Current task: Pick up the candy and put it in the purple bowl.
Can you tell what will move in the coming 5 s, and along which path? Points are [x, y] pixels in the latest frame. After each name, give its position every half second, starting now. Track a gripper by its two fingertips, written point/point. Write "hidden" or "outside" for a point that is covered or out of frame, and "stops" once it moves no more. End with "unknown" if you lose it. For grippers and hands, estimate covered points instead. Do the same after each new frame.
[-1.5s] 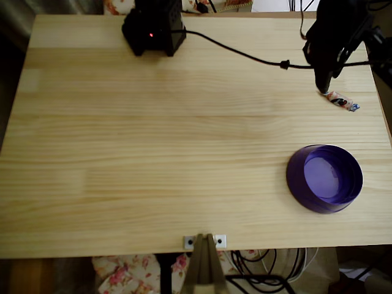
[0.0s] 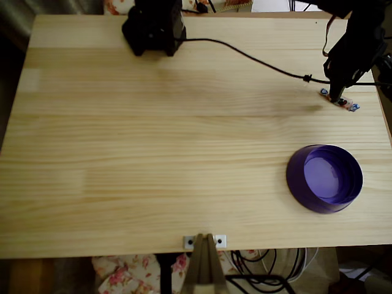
wrapped candy: [340, 100] [338, 102] [337, 103] [339, 116] [343, 137] [347, 157] [345, 167] [339, 169] [333, 170] stops
black robot gripper: [336, 94]/[333, 102] [332, 93]/[329, 99] [329, 93]/[325, 97] [329, 104]/[325, 107] [332, 122]/[328, 125] [336, 140]/[331, 143] [334, 145]/[329, 150] [329, 142]/[322, 149] [318, 133]/[310, 141] [284, 103]/[276, 109] [234, 117]/[227, 117]

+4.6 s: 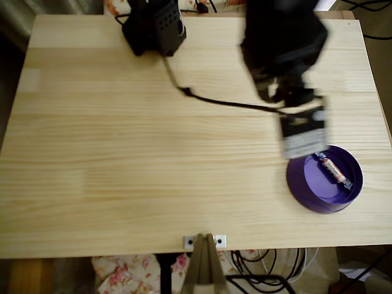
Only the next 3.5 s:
black robot gripper: [277, 97]/[269, 102] [223, 122]/[217, 121] [166, 121]/[162, 119] [160, 123]/[156, 120] stops

